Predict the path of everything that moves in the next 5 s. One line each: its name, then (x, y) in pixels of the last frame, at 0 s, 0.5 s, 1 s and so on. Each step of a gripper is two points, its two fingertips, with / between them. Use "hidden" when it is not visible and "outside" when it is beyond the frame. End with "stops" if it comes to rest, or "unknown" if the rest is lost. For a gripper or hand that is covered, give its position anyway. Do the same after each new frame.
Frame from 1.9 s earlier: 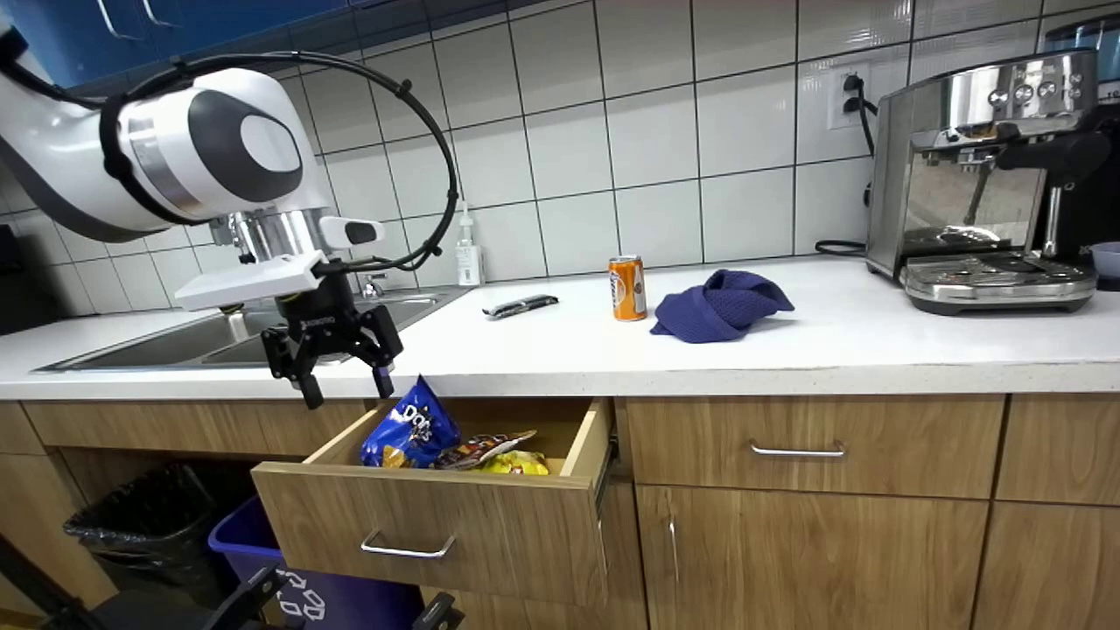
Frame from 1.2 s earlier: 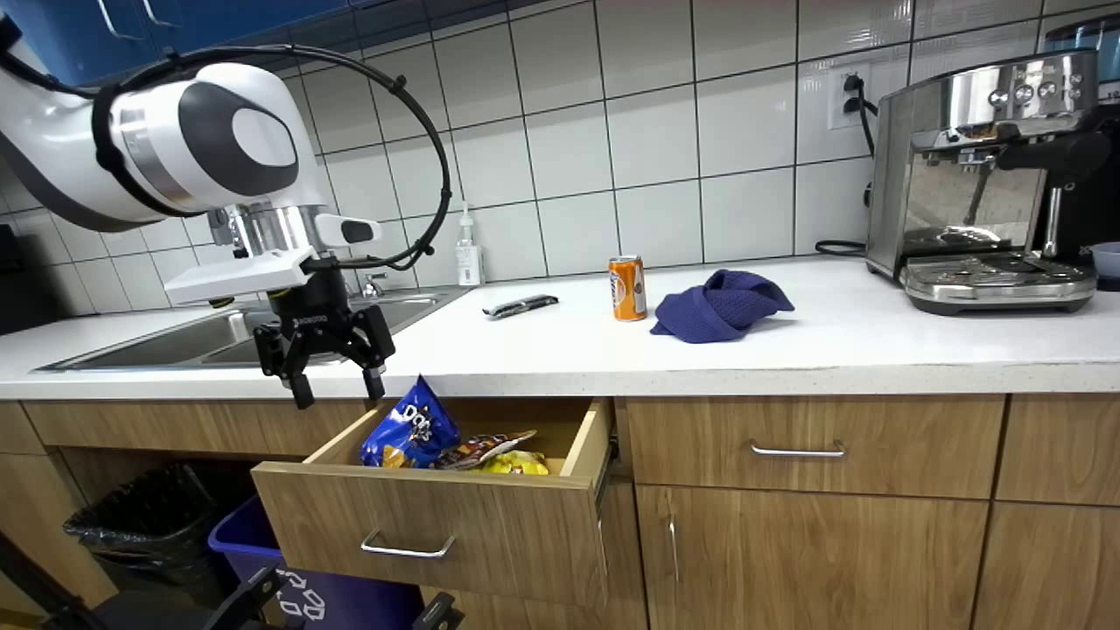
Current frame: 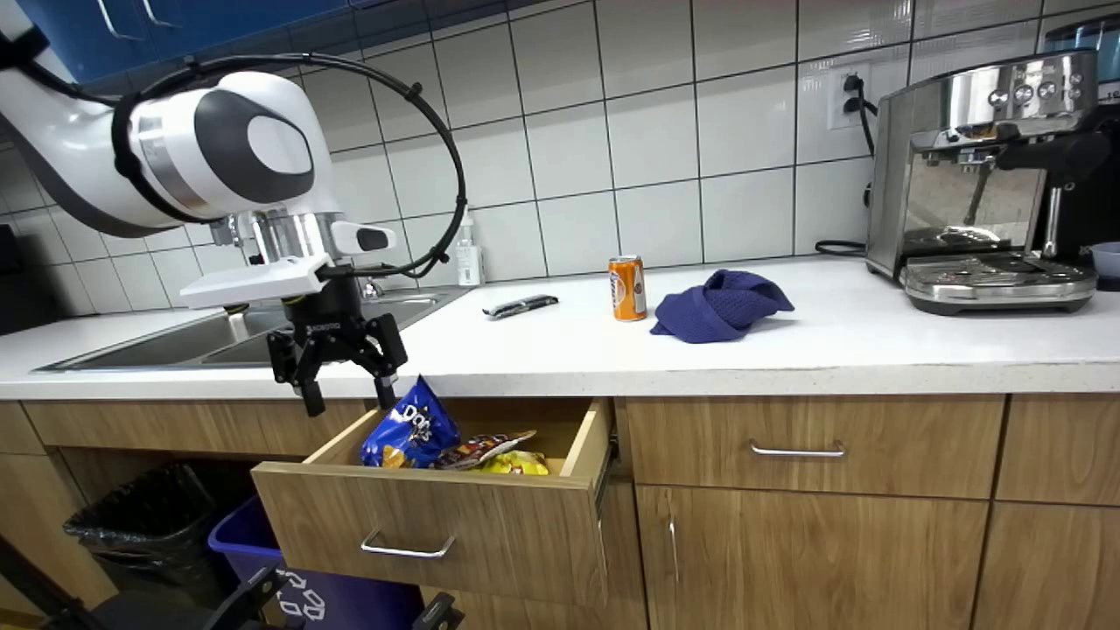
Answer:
wooden drawer with metal handle: (443, 499) (443, 499) (443, 499) (443, 499) (443, 499) (443, 499) (444, 498) (448, 492) (453, 487) (460, 480) (468, 471)
blue Doritos chip bag: (411, 432) (411, 432) (411, 432) (411, 432) (411, 432) (411, 432) (411, 431) (414, 427) (418, 423) (425, 419) (432, 416)
brown snack packet: (483, 450) (483, 450) (483, 450) (483, 450) (483, 450) (483, 450) (484, 448) (488, 443) (492, 438) (497, 432) (504, 425)
gripper: (388, 405)/(319, 414) (384, 408)/(315, 416) (382, 416)/(311, 424) (388, 431)/(317, 437) (399, 463)/(327, 467) (403, 502)/(330, 506) (419, 498)/(350, 505) (429, 488)/(363, 496) (439, 476)/(375, 483) (452, 463)/(390, 470) (468, 447)/(408, 455)

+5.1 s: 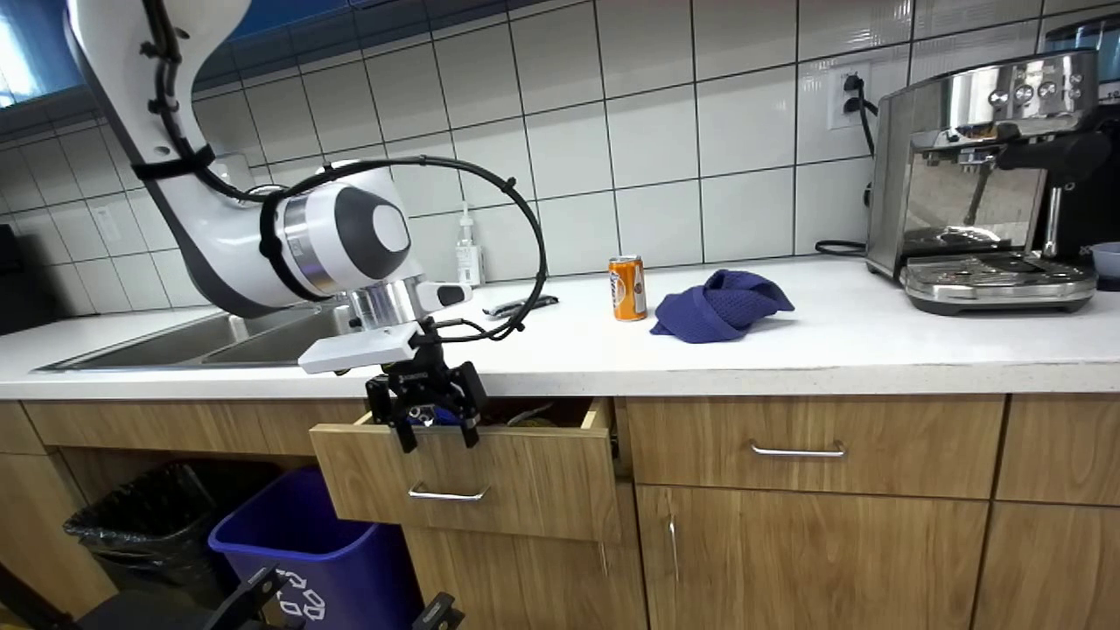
gripper: (471, 444)/(412, 452) (484, 441)/(425, 449) (489, 438)/(431, 446) (491, 435)/(434, 443) (493, 433)/(436, 441) (495, 432)/(438, 440) (499, 429)/(443, 437) (501, 427)/(446, 435) (502, 428)/(446, 435) (495, 426)/(439, 432) (480, 422)/(424, 426)

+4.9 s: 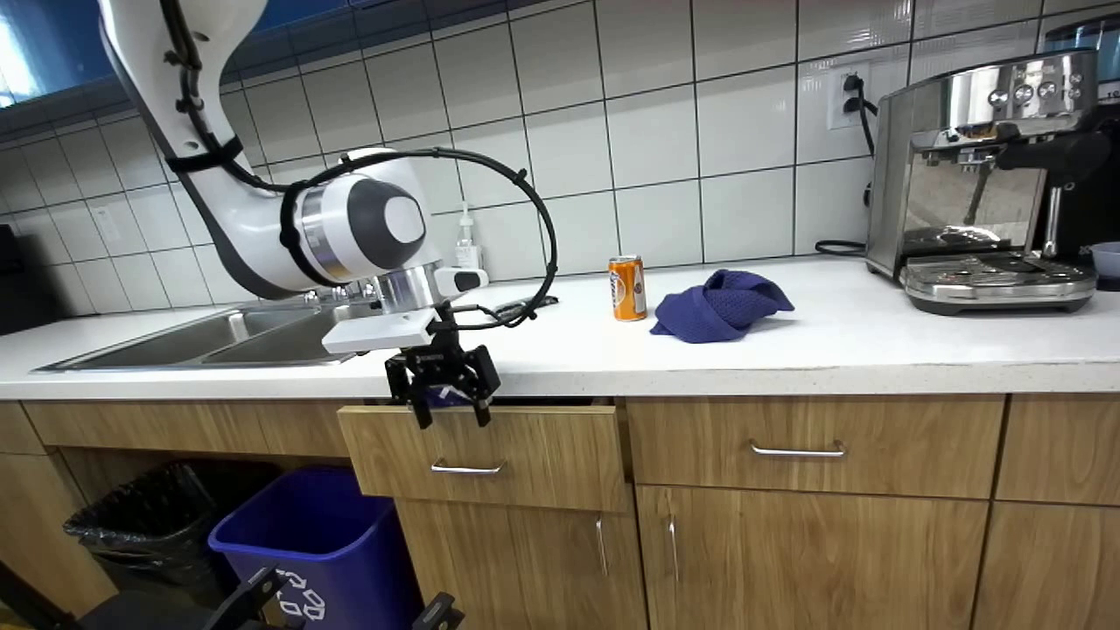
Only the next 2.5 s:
gripper: (483, 423)/(427, 427) (453, 403)/(394, 407) (423, 373)/(363, 380) (404, 360)/(343, 367) (386, 363)/(325, 369) (384, 363)/(323, 370)

